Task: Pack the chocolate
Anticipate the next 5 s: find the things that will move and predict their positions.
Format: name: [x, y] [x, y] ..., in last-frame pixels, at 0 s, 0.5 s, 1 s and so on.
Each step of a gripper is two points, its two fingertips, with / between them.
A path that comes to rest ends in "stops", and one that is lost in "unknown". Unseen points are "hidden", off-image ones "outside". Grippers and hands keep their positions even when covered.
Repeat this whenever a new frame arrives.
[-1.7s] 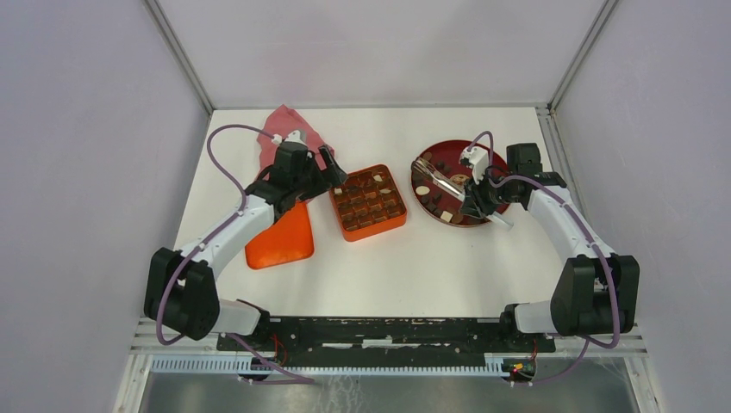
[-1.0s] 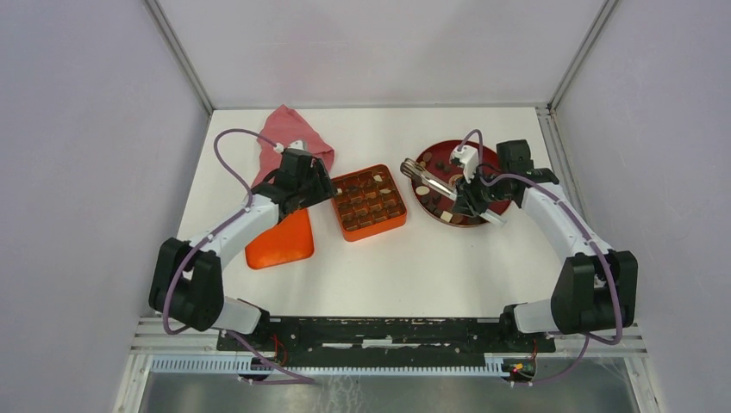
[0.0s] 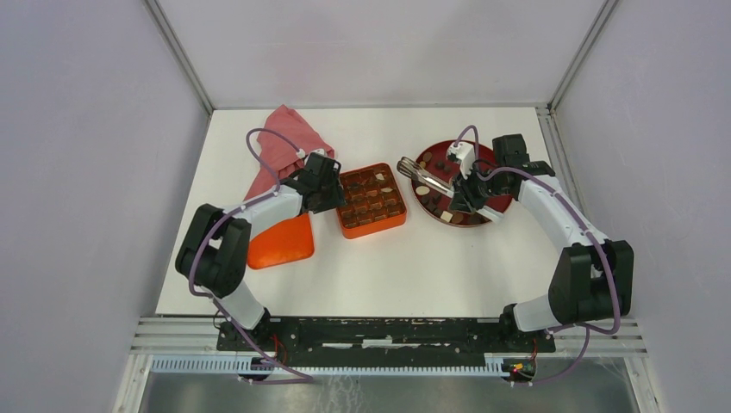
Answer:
metal tongs with white handle: [445, 188] [445, 188] [445, 188] [445, 188] [445, 188] [445, 186] [441, 182] [430, 207] stops
robot's left gripper: [329, 205]/[344, 201] [324, 205]/[342, 200] [320, 203]/[340, 198] [321, 201]/[336, 197] [330, 201]/[338, 198] [337, 198]/[337, 198] [332, 190]/[332, 190] [339, 202]/[339, 202] [339, 206]/[344, 206] [336, 201]/[345, 200] [334, 195]/[344, 193]
robot's right gripper: [449, 206]/[452, 201] [450, 207]/[453, 202] [450, 206]/[453, 201] [448, 206]/[452, 201] [448, 205]/[451, 201] [448, 203]/[451, 198] [444, 196]/[446, 191] [439, 218]/[440, 212] [435, 219]/[437, 213] stops

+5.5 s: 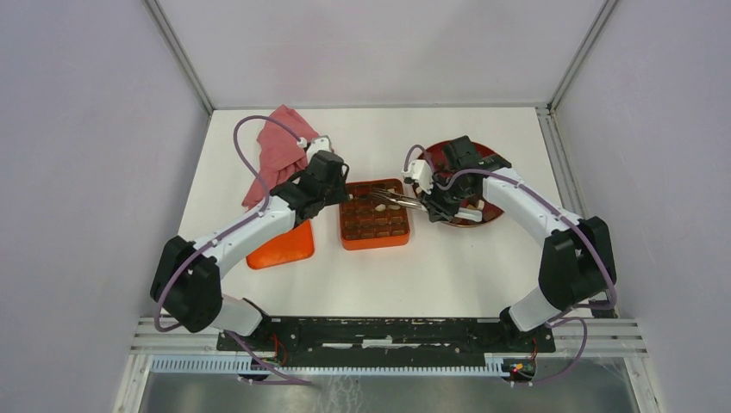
metal tongs with white handle: [424, 204] [460, 194] [476, 192] [478, 192] [478, 192] [480, 192] [485, 192] [488, 192] stops
robot's left gripper: [334, 191]/[346, 189] [334, 170]/[360, 163] [339, 166]/[365, 160] [339, 166]/[365, 160] [339, 166]/[365, 160] [339, 166]/[365, 160] [334, 163]/[362, 156] stops
robot's right gripper: [431, 218]/[433, 212] [463, 206]/[467, 200] [476, 209]/[481, 204] [476, 208]/[481, 203] [476, 208]/[480, 203] [475, 208]/[480, 203] [487, 208]/[493, 203] stops

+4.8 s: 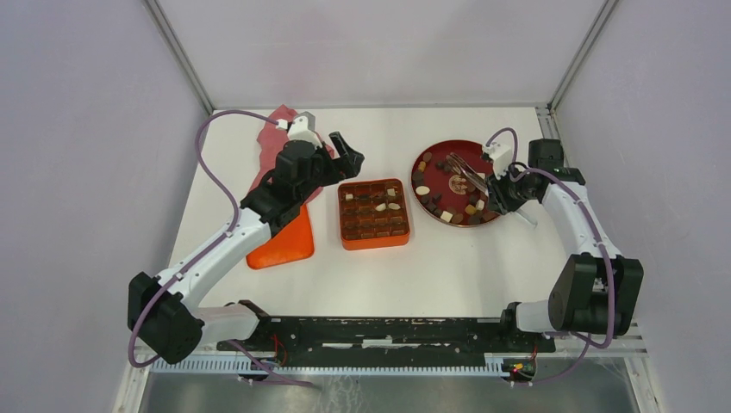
metal tongs with white handle: [489, 188] [492, 191] [486, 187] [481, 187] [482, 186] [481, 187] [480, 193] [480, 199] stops
robot's left gripper: [334, 163]/[361, 155] [335, 163]/[361, 155] [336, 168]/[362, 159] [336, 169]/[363, 160] [336, 170]/[362, 162] [335, 195]/[357, 189] [335, 204]/[352, 200] [333, 211]/[350, 207] stops
robot's right gripper: [488, 206]/[494, 202] [492, 208]/[498, 203] [485, 204]/[493, 198] [481, 202]/[489, 196] [483, 200]/[489, 195] [482, 202]/[487, 197] [467, 200]/[470, 196] [485, 214]/[489, 210] [488, 220]/[492, 215] [478, 218]/[484, 211] [478, 216]/[483, 211]

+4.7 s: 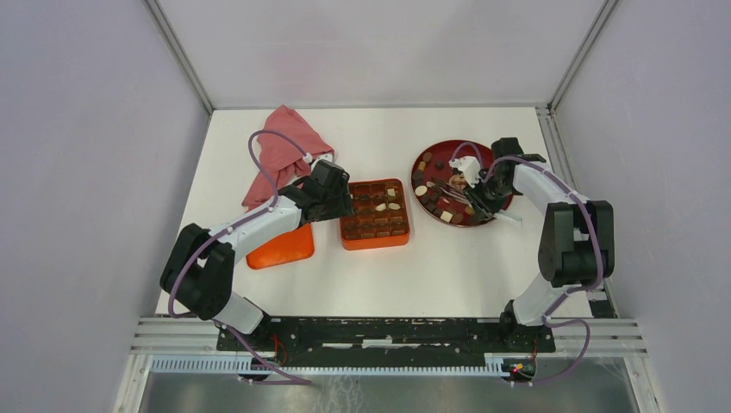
metal tongs with white handle: [476, 202] [476, 195] [465, 185] [454, 184] [444, 190] [428, 202] [421, 209] [416, 210] [420, 210] [447, 192] [474, 184]
robot's left gripper: [334, 213]/[352, 209] [333, 213]/[352, 209] [334, 208]/[349, 205] [340, 208]/[342, 208] [338, 205]/[338, 205] [340, 199]/[340, 199] [345, 210]/[345, 210] [340, 210]/[350, 209] [334, 198]/[344, 197] [334, 188]/[345, 186] [342, 165]/[371, 160]
robot's right gripper: [477, 217]/[482, 211] [479, 211]/[483, 206] [467, 201]/[471, 195] [456, 199]/[460, 193] [447, 202]/[449, 196] [432, 212]/[434, 205] [427, 223]/[428, 216] [424, 225]/[425, 218] [423, 226]/[425, 218] [423, 219]/[425, 211] [482, 198]/[488, 192]

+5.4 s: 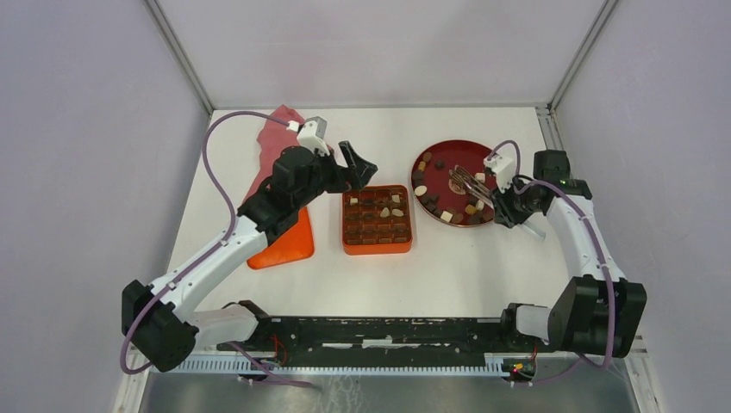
metal tongs with white handle: [495, 202] [485, 217] [482, 220] [480, 217] [477, 213] [477, 203] [463, 194] [427, 208] [415, 214] [410, 216] [413, 210]
robot's left gripper: [349, 169]/[376, 167] [354, 174]/[379, 170] [354, 177]/[379, 171] [355, 177]/[379, 172] [355, 177]/[379, 172] [351, 177]/[376, 171] [343, 173]/[369, 166] [326, 170]/[353, 161] [321, 203]/[343, 197] [314, 207]/[336, 200] [327, 211]/[345, 206]
robot's right gripper: [494, 219]/[501, 213] [487, 236]/[492, 229] [485, 237]/[490, 229] [481, 233]/[487, 225] [478, 228]/[482, 221] [479, 219]/[484, 212] [469, 208]/[474, 202] [432, 222]/[433, 213] [422, 228]/[423, 220] [414, 234]/[415, 226] [417, 225]/[419, 218]

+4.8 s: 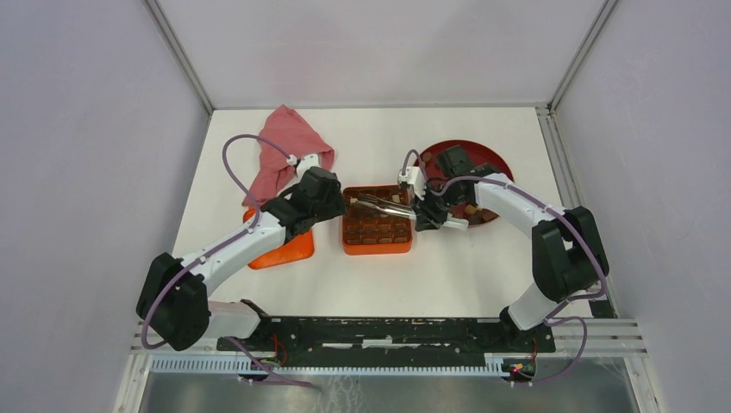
metal tongs with white handle: [411, 213] [418, 203] [421, 197] [419, 203] [417, 210] [414, 213] [411, 217] [410, 212] [427, 199] [469, 187] [509, 188]
robot's left gripper: [323, 208]/[343, 203] [333, 212]/[343, 210] [343, 210]/[343, 210] [346, 199]/[346, 199] [349, 205]/[349, 205] [344, 207]/[353, 206] [330, 200]/[339, 198] [329, 200]/[339, 199] [333, 189]/[347, 186] [348, 163]/[375, 157] [359, 165]/[385, 159]
robot's right gripper: [416, 228]/[418, 220] [423, 215]/[425, 208] [424, 211]/[427, 205] [424, 212]/[426, 205] [420, 222]/[421, 215] [420, 229]/[422, 221] [417, 231]/[419, 224] [415, 229]/[417, 220] [415, 224]/[418, 215] [475, 201]/[482, 195] [516, 209]/[525, 205]

